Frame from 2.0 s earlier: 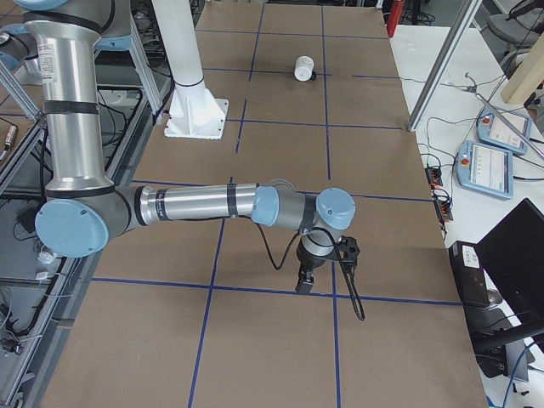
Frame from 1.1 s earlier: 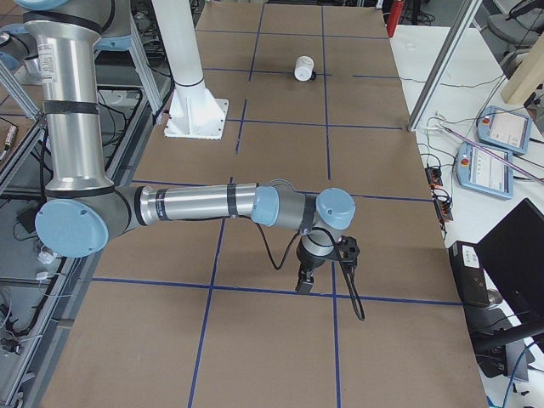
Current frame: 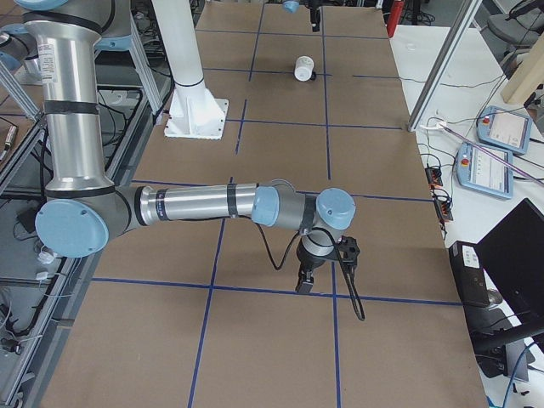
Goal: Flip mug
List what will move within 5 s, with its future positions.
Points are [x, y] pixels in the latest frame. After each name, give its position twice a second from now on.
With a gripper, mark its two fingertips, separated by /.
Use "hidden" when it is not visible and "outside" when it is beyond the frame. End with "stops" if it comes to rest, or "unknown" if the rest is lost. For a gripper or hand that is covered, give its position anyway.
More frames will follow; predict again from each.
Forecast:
robot's left gripper: [313, 36]/[311, 36] [311, 46]/[311, 45] [307, 54]/[309, 51] [305, 60]/[308, 54] [303, 63]/[306, 57] [302, 66]/[305, 61] [302, 68]/[304, 63] [303, 67]/[304, 65] [302, 66]/[303, 66] [301, 67]/[301, 66] [307, 68]/[307, 68]

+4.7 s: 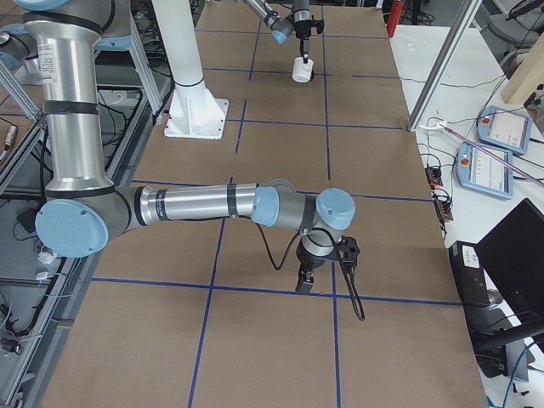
white mug: [303, 71] [308, 76] [313, 81] [311, 90] [306, 100] [301, 109] [298, 112] [295, 114] stops
robot's left gripper: [302, 67]/[303, 67] [309, 69]/[309, 69] [315, 79]/[315, 79] [310, 95]/[310, 96] [304, 111]/[304, 112] [301, 115]/[301, 116] [299, 116]/[299, 117] [296, 119]/[296, 119] [294, 113]/[296, 124] [297, 104]/[299, 117] [306, 83]/[306, 95]

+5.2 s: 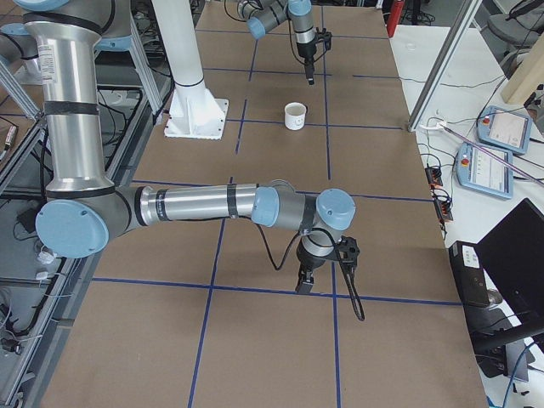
robot's left gripper: [310, 74]/[309, 85] [317, 52]/[314, 63] [325, 31]/[320, 41] [327, 21]/[321, 29] [318, 9]/[314, 16] outside/[306, 4] outside/[302, 3] outside/[298, 4] stops

